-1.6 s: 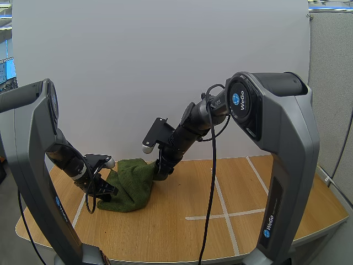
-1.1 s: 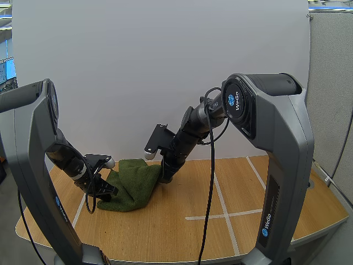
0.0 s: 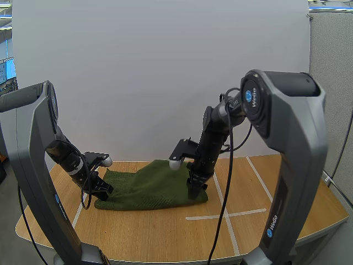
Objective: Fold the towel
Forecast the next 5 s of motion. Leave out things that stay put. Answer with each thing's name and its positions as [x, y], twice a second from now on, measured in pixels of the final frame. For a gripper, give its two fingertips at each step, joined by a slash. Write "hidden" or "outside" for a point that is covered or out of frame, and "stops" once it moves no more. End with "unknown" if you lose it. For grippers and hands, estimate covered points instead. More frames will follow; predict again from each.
robot's left gripper: [105, 199]/[105, 199] [105, 199]/[105, 199] [105, 199]/[105, 199] [105, 198]/[105, 198] [106, 198]/[106, 198] [111, 166]/[111, 166] [120, 174]/[120, 174] [119, 179]/[119, 179] [115, 180]/[115, 180] [108, 159]/[108, 159] [110, 183]/[110, 183]
robot's right gripper: [191, 198]/[195, 189] [180, 159]/[183, 155] [179, 173]/[179, 173] [193, 182]/[193, 182] [203, 184]/[203, 184] [193, 162]/[193, 162] [184, 172]/[184, 172] [186, 177]/[186, 177] [195, 177]/[195, 177] [202, 164]/[204, 164] [198, 179]/[214, 179]

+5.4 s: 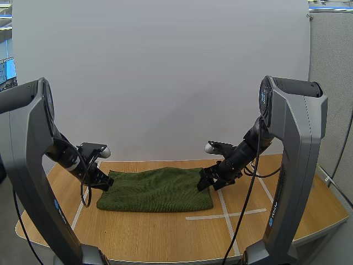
green towel: [156, 191] [156, 191] [156, 191] [156, 191] [155, 190] [152, 188] [143, 185] [148, 186] [156, 186] stops
robot's left gripper: [107, 187]/[107, 187] [109, 193]/[109, 193] [110, 196]/[110, 196] [110, 196]/[110, 196] [110, 196]/[110, 196] [110, 196]/[110, 196] [110, 196]/[110, 196] [107, 193]/[107, 193] [111, 184]/[111, 184] [149, 179]/[149, 179] [152, 192]/[152, 192]
robot's right gripper: [199, 189]/[215, 189] [195, 187]/[211, 188] [191, 187]/[207, 188] [183, 188]/[199, 189] [184, 188]/[186, 189] [176, 179]/[179, 180] [157, 174]/[159, 174] [172, 177]/[175, 176] [184, 176]/[186, 175] stops

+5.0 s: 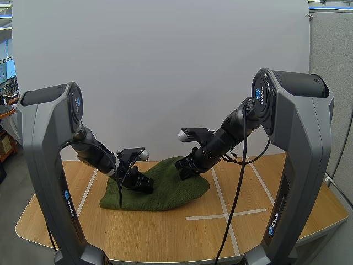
green towel: [156, 187] [154, 186] [146, 185] [146, 184] [146, 184] [143, 183] [139, 181] stops
robot's left gripper: [152, 192]/[152, 192] [153, 192]/[153, 192] [153, 191]/[153, 191] [128, 180]/[128, 180] [112, 185]/[112, 185] [114, 192]/[114, 192] [118, 193]/[118, 193] [120, 194]/[120, 194] [122, 194]/[122, 194] stops
robot's right gripper: [182, 177]/[185, 176] [170, 177]/[173, 176] [160, 176]/[162, 176] [159, 175]/[162, 175] [159, 175]/[162, 175] [157, 172]/[159, 172] [138, 165]/[141, 165] [131, 174]/[134, 174] [130, 176]/[133, 176] [122, 176]/[138, 173] [142, 162]/[159, 158]

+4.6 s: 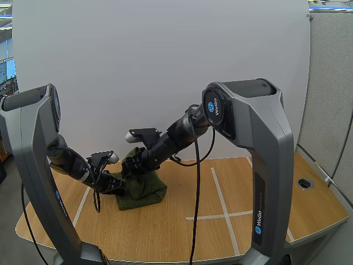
green towel: [138, 182] [141, 182] [141, 183] [139, 185] [139, 185] [140, 185] [141, 184] [151, 187] [167, 193] [172, 196] [172, 196]
robot's left gripper: [123, 194]/[123, 194] [123, 195]/[123, 195] [123, 195]/[123, 195] [123, 195]/[123, 195] [113, 168]/[113, 168] [117, 172]/[117, 172] [125, 192]/[125, 192] [140, 193]/[140, 193] [149, 194]/[149, 194] [151, 183]/[151, 183] [152, 198]/[152, 198]
robot's right gripper: [123, 175]/[139, 172] [146, 162]/[162, 158] [142, 162]/[159, 159] [149, 162]/[154, 161] [152, 178]/[152, 178] [152, 186]/[152, 186] [153, 188]/[153, 188] [162, 193]/[162, 193] [187, 197]/[187, 197] [190, 190]/[190, 190] [196, 203]/[196, 203]

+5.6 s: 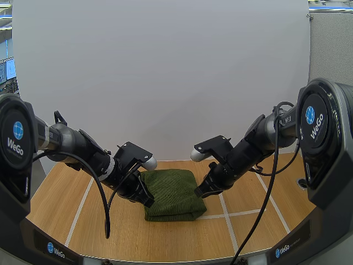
robot's left gripper: [150, 199]/[150, 199] [152, 202]/[152, 202] [153, 216]/[153, 216] [148, 179]/[148, 179] [150, 160]/[150, 160] [148, 176]/[148, 176] [149, 183]/[149, 183] [138, 166]/[138, 166] [132, 193]/[132, 193] [135, 203]/[148, 200] [138, 200]/[151, 196]
robot's right gripper: [203, 195]/[203, 195] [197, 200]/[197, 200] [197, 213]/[197, 213] [196, 176]/[196, 176] [191, 162]/[191, 162] [186, 175]/[186, 175] [186, 180]/[186, 180] [201, 166]/[201, 166] [208, 190]/[208, 190] [209, 194]/[209, 194] [200, 194]/[200, 194]

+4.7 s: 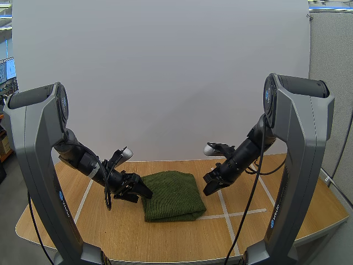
green towel: [172, 197] [172, 197] [172, 197] [172, 197] [172, 197] [170, 197] [176, 194] [182, 191] [185, 189] [187, 190] [187, 190]
robot's left gripper: [137, 201]/[151, 197] [137, 201]/[151, 197] [139, 202]/[152, 198] [139, 201]/[152, 197] [139, 201]/[152, 197] [140, 201]/[154, 197] [155, 199]/[169, 196] [169, 193]/[183, 192] [174, 191]/[188, 189] [179, 190]/[193, 188] [183, 191]/[195, 188]
robot's right gripper: [206, 193]/[206, 193] [202, 193]/[202, 193] [200, 198]/[200, 198] [200, 198]/[200, 198] [196, 198]/[196, 198] stops

